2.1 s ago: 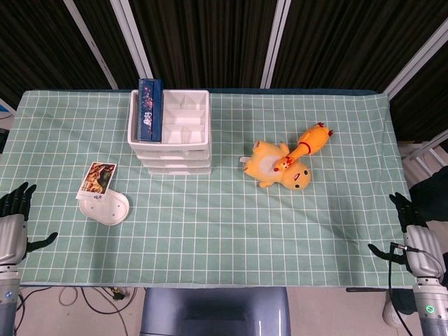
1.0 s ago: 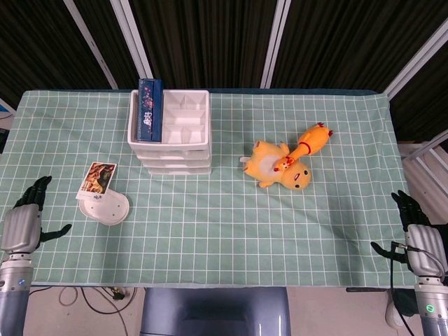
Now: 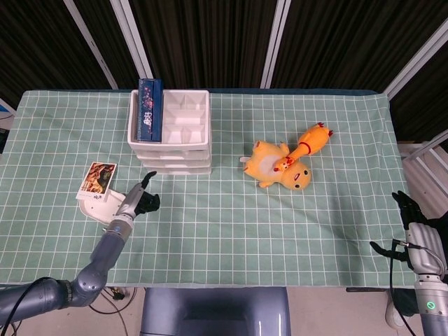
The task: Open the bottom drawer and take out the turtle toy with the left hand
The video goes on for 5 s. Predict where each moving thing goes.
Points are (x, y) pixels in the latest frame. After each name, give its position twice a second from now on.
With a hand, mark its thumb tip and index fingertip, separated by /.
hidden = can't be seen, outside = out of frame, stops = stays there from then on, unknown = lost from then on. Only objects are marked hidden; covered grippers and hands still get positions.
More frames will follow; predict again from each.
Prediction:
clear plastic drawer: (179, 153) (179, 153) (179, 153) (179, 153) (181, 153) (184, 156) (184, 163) (185, 167) (185, 167) (185, 167) (184, 171)
left robot hand: (157, 195)/(155, 172) (177, 193)/(175, 174) (186, 191)/(183, 173) (188, 188)/(185, 171) (191, 186)/(191, 172) (194, 188)/(196, 175) (193, 198)/(197, 185) (189, 204)/(196, 189) (182, 196)/(190, 179) (170, 195)/(177, 180) (160, 199)/(167, 189)

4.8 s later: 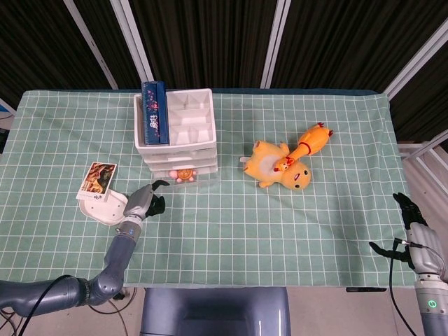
clear plastic drawer: (185, 167) (183, 177) (181, 185) (180, 190) stops
pink and brown turtle toy: (183, 173) (181, 184) (179, 193) (178, 197) (178, 198) (178, 198) (178, 198) (178, 199) (179, 199) (181, 200) (163, 225)
small white labelled tile: hidden (194, 171) (193, 178) (191, 181) stops
small round red item: hidden (163, 169) (161, 175) (160, 179) (160, 180) (160, 180) hidden hidden hidden hidden (160, 180)
left robot hand: (162, 197)/(169, 184) (156, 204)/(163, 195) (152, 214)/(161, 205) (157, 223)/(161, 205) (162, 207)/(164, 190) (164, 199)/(165, 185) (168, 201)/(169, 189) (167, 202)/(169, 192) (168, 199)/(170, 190) (170, 197)/(172, 190) (152, 222)/(155, 215)

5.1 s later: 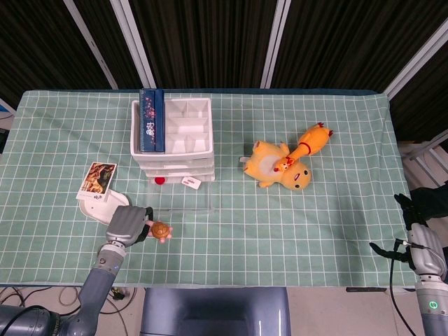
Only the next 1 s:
left robot hand: (148, 227)/(151, 220) (139, 238)/(143, 214) (106, 230)/(99, 186)

